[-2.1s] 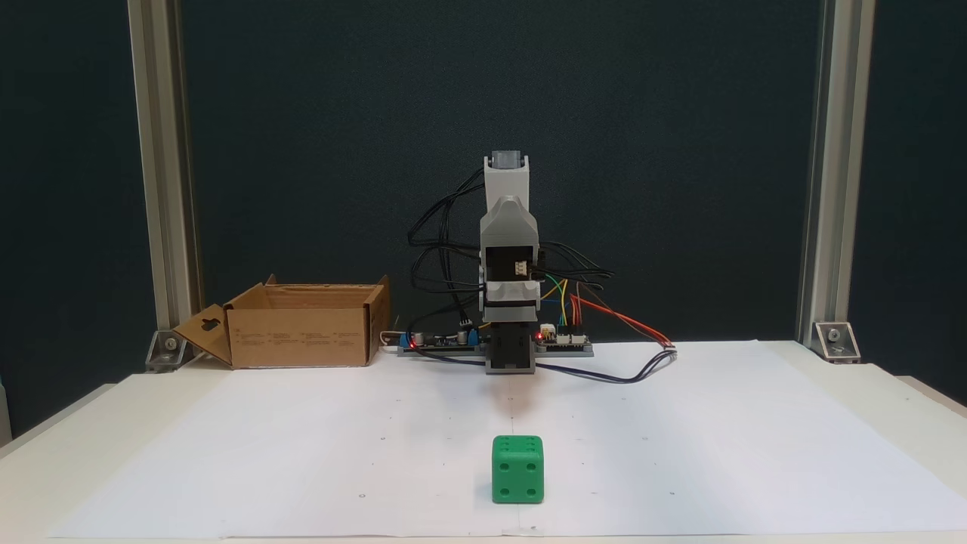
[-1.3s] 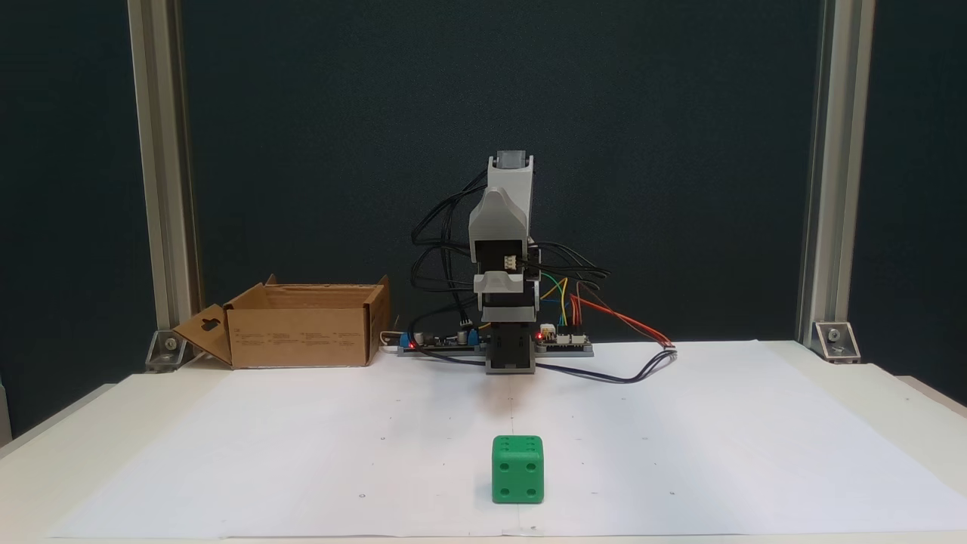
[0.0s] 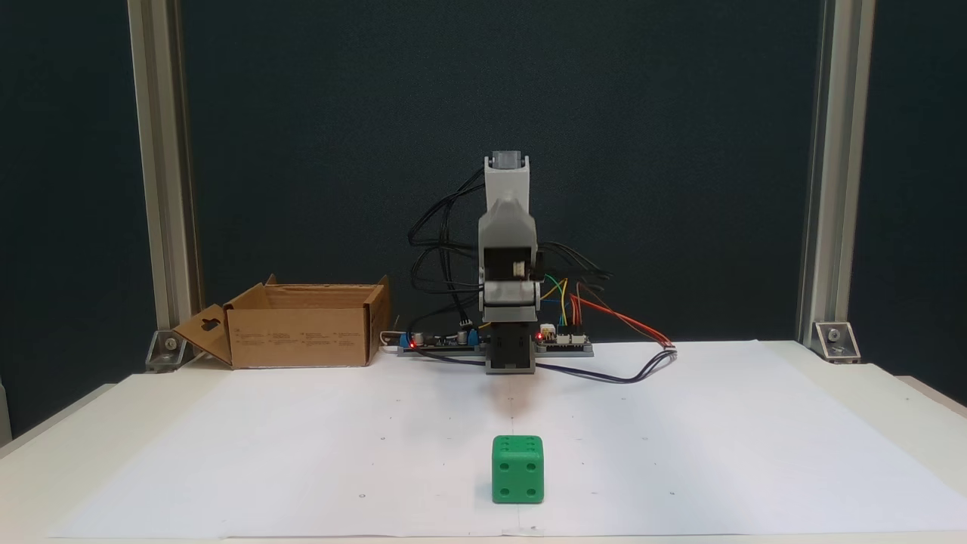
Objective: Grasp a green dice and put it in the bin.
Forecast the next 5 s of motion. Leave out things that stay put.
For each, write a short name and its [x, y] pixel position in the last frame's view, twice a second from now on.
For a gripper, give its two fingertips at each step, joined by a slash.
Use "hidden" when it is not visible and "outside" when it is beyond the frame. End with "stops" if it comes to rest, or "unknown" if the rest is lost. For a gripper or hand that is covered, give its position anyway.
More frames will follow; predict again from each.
gripper: [513, 206]/[516, 271] [508, 232]/[511, 298] [507, 268]/[511, 311] [517, 292]/[521, 304] [503, 322]/[513, 322] [495, 352]/[508, 341] [507, 358]/[517, 347] [518, 408]/[525, 384] [519, 432]/[526, 406] [511, 447]/[521, 418] [508, 454]/[521, 424]

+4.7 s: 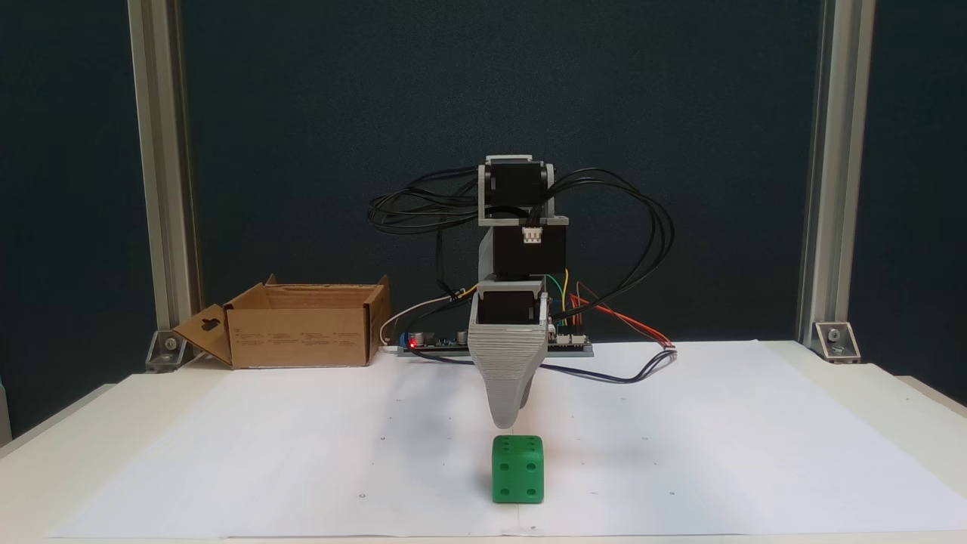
green dice: [518, 468] [518, 468] [518, 468] [518, 468] [518, 468] [518, 468] [518, 468] [517, 468] [513, 460] [496, 295] [416, 261]
gripper: [508, 447]/[520, 418] [508, 460]/[521, 429] [511, 480]/[522, 444] [513, 500]/[524, 464] [515, 515]/[525, 475] [515, 529]/[526, 485] [509, 529]/[521, 485] [504, 527]/[517, 488] [508, 513]/[515, 493] [484, 341]/[494, 339] [386, 289]/[408, 293]

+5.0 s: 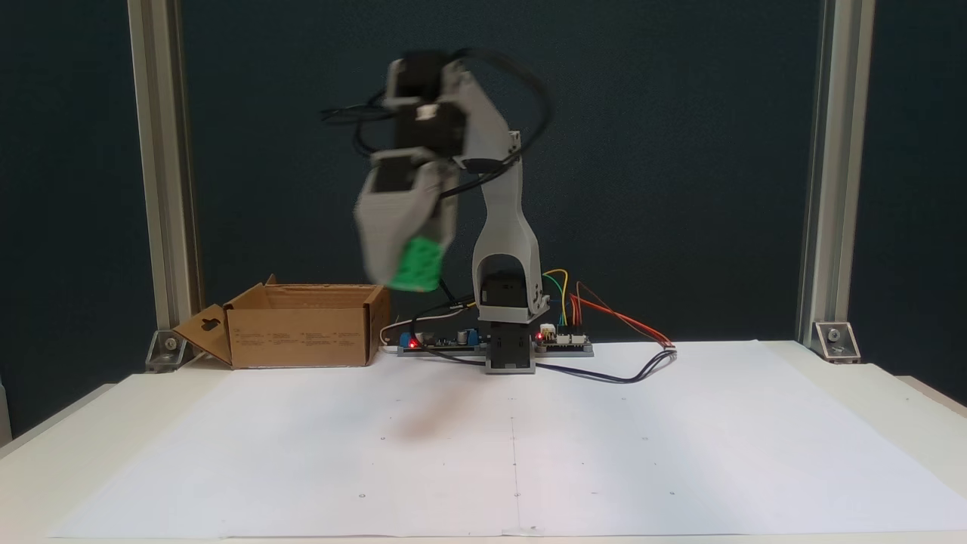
green dice: [416, 261] [293, 243] [312, 258] hidden hidden hidden hidden hidden hidden hidden hidden
gripper: [386, 289]/[408, 293] [268, 254]/[295, 260] [296, 248]/[319, 254] [295, 291]/[317, 296] [277, 289]/[316, 297] [218, 204]/[260, 232] [403, 135]/[430, 193] [544, 135]/[544, 197] [509, 127]/[516, 204] [510, 147]/[516, 223] [500, 146]/[506, 215]

